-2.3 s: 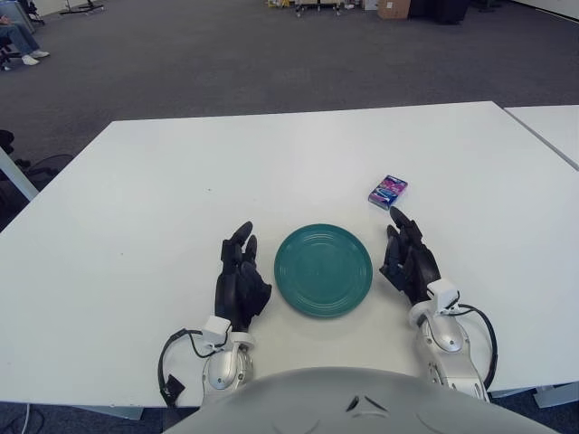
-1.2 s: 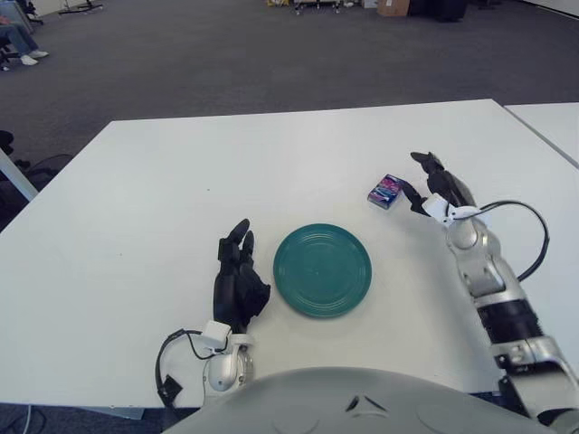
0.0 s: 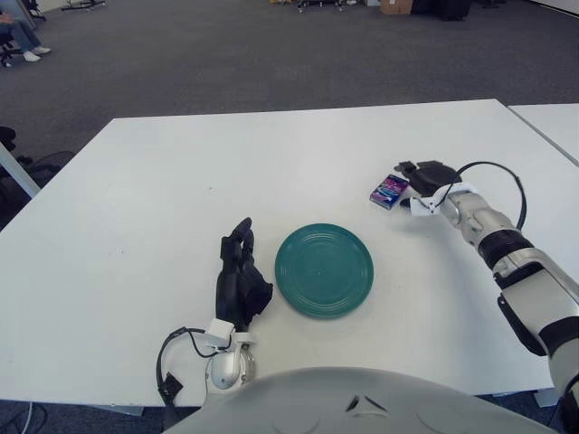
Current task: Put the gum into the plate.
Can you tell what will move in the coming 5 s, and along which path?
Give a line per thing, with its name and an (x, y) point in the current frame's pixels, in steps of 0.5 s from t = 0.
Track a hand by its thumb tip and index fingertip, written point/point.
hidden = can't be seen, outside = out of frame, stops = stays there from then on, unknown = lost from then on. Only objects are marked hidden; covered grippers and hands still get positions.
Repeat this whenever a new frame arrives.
blue and pink gum pack: (388, 192) (387, 192) (385, 193) (385, 193) (383, 193) (382, 193) (382, 196) (382, 196) (389, 199) (393, 199) (403, 197)
right robot hand: (401, 203)/(395, 168) (399, 202)/(389, 170) (398, 202)/(383, 172) (397, 201)/(380, 172) (394, 201)/(376, 173) (395, 203)/(369, 178) (399, 204)/(365, 184) (401, 204)/(365, 184) (403, 203)/(375, 185) (404, 202)/(375, 186) (412, 199)/(387, 184)

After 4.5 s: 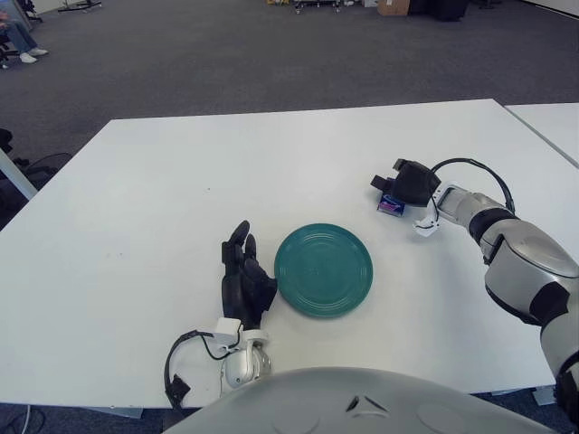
blue and pink gum pack: (393, 199) (403, 197) (414, 197) (403, 183) (388, 165) (375, 170) (362, 175) (350, 183) (343, 204) (337, 226) (334, 246)
right robot hand: (404, 202)/(375, 186) (412, 199)/(387, 184) (423, 199)/(400, 184) (413, 181)/(392, 165) (400, 165)/(379, 149) (388, 169)/(365, 155) (375, 174)/(351, 161) (364, 181)/(338, 170) (359, 200)/(329, 189) (354, 221)/(321, 210) (351, 243)/(315, 230)

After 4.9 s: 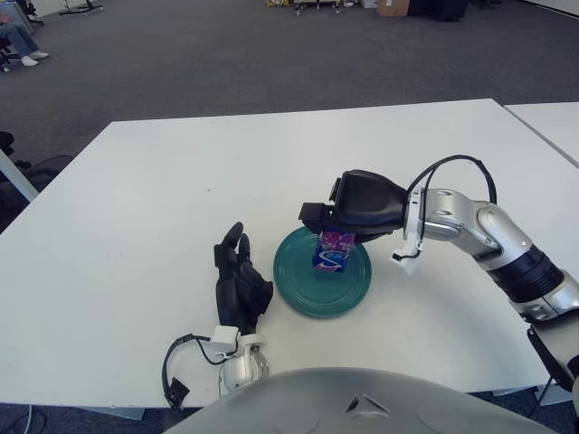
blue and pink gum pack: (334, 247) (336, 241) (329, 244) (320, 250) (314, 253) stops
left robot hand: (244, 234)/(240, 223) (243, 233)/(237, 222) (241, 234)/(234, 221) (238, 234)/(231, 221) (237, 234)/(229, 220) (238, 232)/(230, 219) (243, 231)/(238, 218) (241, 231)/(237, 217) (241, 227)/(239, 212) (250, 221)/(248, 205) (252, 221)/(251, 204)
right robot hand: (352, 241)/(316, 231) (346, 251)/(312, 229) (344, 256)/(303, 225) (343, 261)/(293, 219) (337, 251)/(290, 200) (331, 220)/(308, 167) (358, 194)/(357, 159) (394, 187)/(402, 166) (402, 206)/(409, 187) (400, 214)/(405, 196) (395, 214)/(400, 196)

